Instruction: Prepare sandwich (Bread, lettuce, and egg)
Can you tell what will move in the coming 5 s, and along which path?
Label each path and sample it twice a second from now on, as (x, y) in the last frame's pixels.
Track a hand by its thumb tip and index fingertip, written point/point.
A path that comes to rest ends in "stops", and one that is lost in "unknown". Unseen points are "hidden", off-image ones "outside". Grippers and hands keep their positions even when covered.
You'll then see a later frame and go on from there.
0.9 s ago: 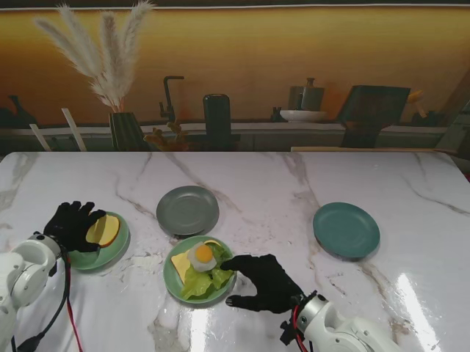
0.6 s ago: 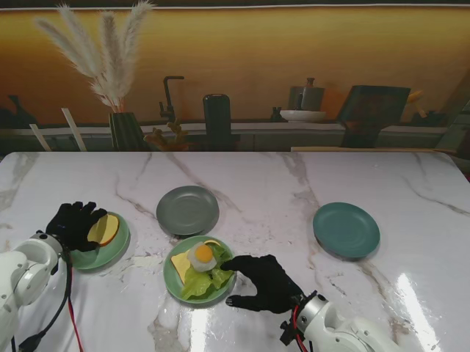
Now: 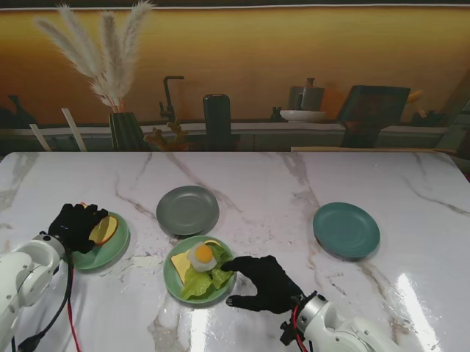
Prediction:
bread slice: (94, 224) (93, 224) (88, 228) (81, 234) (79, 231) (88, 227) (110, 230) (137, 238) (159, 243) (178, 241) (187, 244)
left hand: (93, 243)/(107, 213) (91, 244)/(107, 214) (88, 246)/(107, 218) (85, 248)/(104, 223) (80, 245)/(100, 220) (89, 240)/(108, 217) (111, 241)/(130, 219) (136, 249)/(157, 228) (157, 253)/(180, 232) (175, 251)/(200, 232) (181, 252)/(206, 235)
right hand: (228, 301)/(222, 267) (228, 301)/(222, 268) (228, 301)/(222, 268) (228, 301)/(222, 268) (227, 301)/(222, 268) (227, 301)/(221, 268) (226, 303)/(220, 269) (227, 303)/(220, 269) (231, 301)/(224, 267) (236, 298)/(231, 264) (237, 296)/(233, 263)

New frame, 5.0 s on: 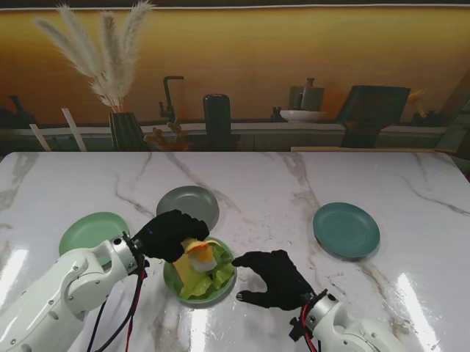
bread slice: (187, 244) (187, 251) (188, 257) (187, 262) (187, 263) (188, 263) (187, 262) (187, 268) stops
left hand: (181, 252)/(206, 235) (181, 260)/(206, 244) (184, 271)/(205, 250) (182, 278)/(202, 253) (183, 281)/(200, 255) (182, 284)/(196, 257) (180, 280)/(193, 252) (178, 276)/(193, 246) (178, 257)/(187, 227) (180, 248)/(186, 218) (181, 241)/(185, 211)
right hand: (237, 296)/(233, 263) (238, 296)/(234, 263) (237, 297)/(233, 263) (236, 298)/(232, 264) (236, 298)/(232, 265) (236, 298)/(231, 265) (235, 298)/(230, 265) (235, 298)/(229, 266) (238, 294)/(233, 262) (255, 268)/(254, 235) (269, 248)/(272, 214)

